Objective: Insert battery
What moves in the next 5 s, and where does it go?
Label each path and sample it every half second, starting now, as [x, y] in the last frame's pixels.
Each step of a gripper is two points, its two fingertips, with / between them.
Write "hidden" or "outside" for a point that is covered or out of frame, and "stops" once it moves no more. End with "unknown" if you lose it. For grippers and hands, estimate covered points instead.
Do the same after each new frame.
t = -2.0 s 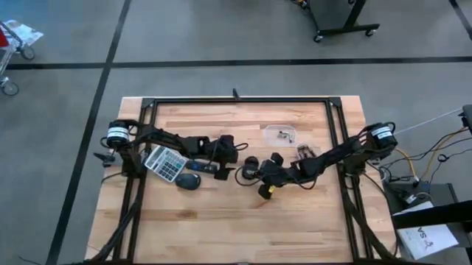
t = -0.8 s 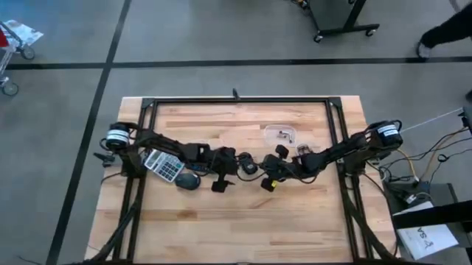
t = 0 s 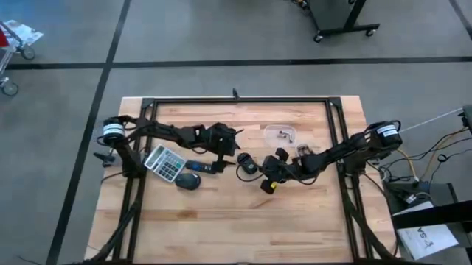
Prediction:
left gripper: [240, 149]/[240, 147] [241, 154]/[241, 152] [240, 158]/[240, 156] [240, 158]/[240, 155] [242, 157]/[242, 155] [244, 156]/[244, 154] [249, 162]/[249, 159] [249, 159]/[249, 157] [247, 158]/[247, 156] [248, 157]/[248, 155] [250, 155]/[250, 152]

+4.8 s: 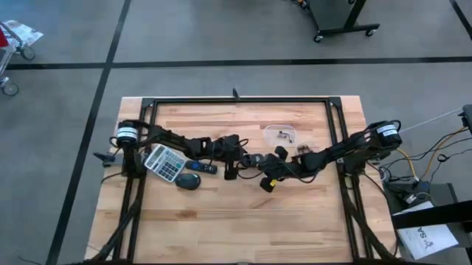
left gripper: [250, 157]/[250, 155] [250, 152]/[250, 150] [254, 157]/[254, 155] [254, 162]/[254, 160] [254, 164]/[254, 161] [253, 167]/[255, 162] [251, 172]/[258, 163] [253, 174]/[260, 163] [254, 174]/[260, 163] [256, 172]/[261, 161] [257, 168]/[261, 158]

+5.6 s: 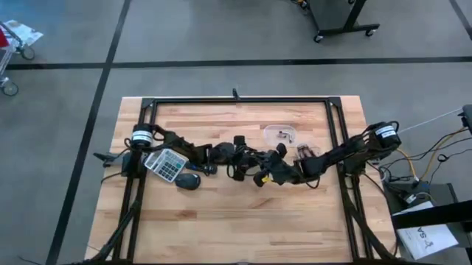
black computer mouse: [259, 159] [260, 153] [260, 152] [260, 152] [260, 152] [260, 153] [260, 161] [258, 168] [256, 170] [253, 170] [251, 170]
left gripper: [258, 164]/[262, 153] [259, 158]/[262, 147] [259, 157]/[263, 146] [259, 157]/[263, 146] [259, 157]/[263, 146] [259, 158]/[263, 147] [260, 167]/[264, 155] [259, 175]/[263, 161] [258, 177]/[262, 163] stops
right gripper: [251, 155]/[253, 153] [249, 150]/[251, 148] [249, 149]/[251, 146] [249, 149]/[251, 146] [249, 149]/[251, 146] [251, 151]/[254, 147] [257, 159]/[259, 150] [256, 168]/[259, 155] [251, 174]/[255, 160] [247, 174]/[250, 161] [246, 174]/[249, 162]

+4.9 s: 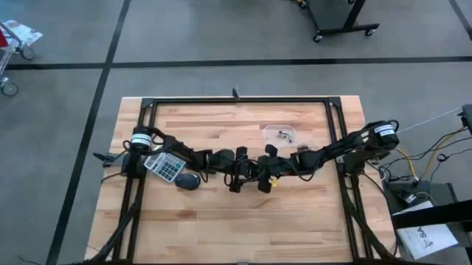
black computer mouse: [250, 170] [255, 169] [248, 164] [242, 161] [240, 158] [235, 155] [233, 158] [230, 162] [227, 159] [224, 154] [224, 155]
left gripper: [254, 177]/[259, 163] [257, 176]/[261, 163] [251, 169]/[257, 159] [246, 165]/[253, 158] [248, 160]/[255, 154] [250, 151]/[255, 149] [234, 158]/[239, 151] [219, 164]/[223, 152] [211, 168]/[215, 155] stops
right gripper: [244, 174]/[248, 162] [251, 171]/[254, 161] [251, 168]/[253, 159] [247, 167]/[250, 158] [244, 162]/[247, 155] [240, 159]/[243, 154] [236, 163]/[238, 155] [231, 166]/[233, 157] [227, 164]/[228, 154] [223, 159]/[224, 150] [223, 160]/[224, 150]

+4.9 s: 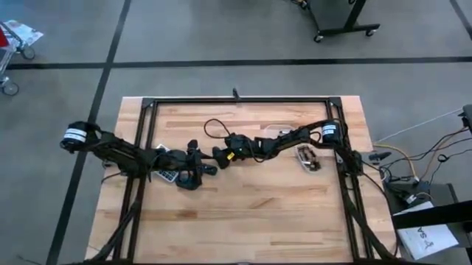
black computer mouse: [224, 155] [223, 155] [220, 153] [226, 151] [229, 149] [231, 145] [232, 140] [233, 140] [230, 141] [216, 146] [215, 143]
left gripper: [210, 169]/[214, 158] [210, 169]/[214, 158] [210, 169]/[214, 158] [210, 169]/[215, 158] [217, 158]/[215, 150] [224, 155]/[222, 149] [228, 154]/[227, 148] [222, 158]/[221, 152] [221, 159]/[221, 153] [222, 158]/[221, 148] [234, 151]/[233, 144]
right gripper: [223, 160]/[224, 150] [222, 160]/[223, 150] [219, 158]/[221, 148] [224, 155]/[226, 146] [226, 154]/[229, 145] [228, 154]/[235, 146] [229, 152]/[238, 145] [230, 145]/[236, 137] [228, 147]/[234, 139] [219, 157]/[224, 151] [221, 173]/[223, 167]

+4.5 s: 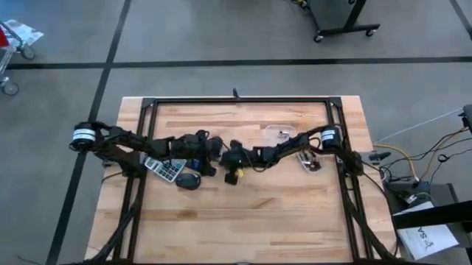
black computer mouse: [216, 146] [215, 143] [213, 141] [199, 140] [186, 143] stops
left gripper: [222, 158]/[221, 148] [235, 151]/[233, 144] [229, 150]/[229, 144] [216, 151]/[217, 144] [206, 152]/[206, 146] [204, 152]/[202, 147] [195, 152]/[194, 147] [189, 154]/[189, 150] [187, 155]/[187, 152] [189, 152]/[188, 149] [191, 153]/[191, 149]
right gripper: [219, 157]/[223, 151] [221, 173]/[223, 167] [221, 184]/[222, 180] [227, 187]/[227, 184] [247, 182]/[247, 179] [271, 170]/[271, 168] [289, 166]/[289, 164] [299, 164]/[299, 162] stops

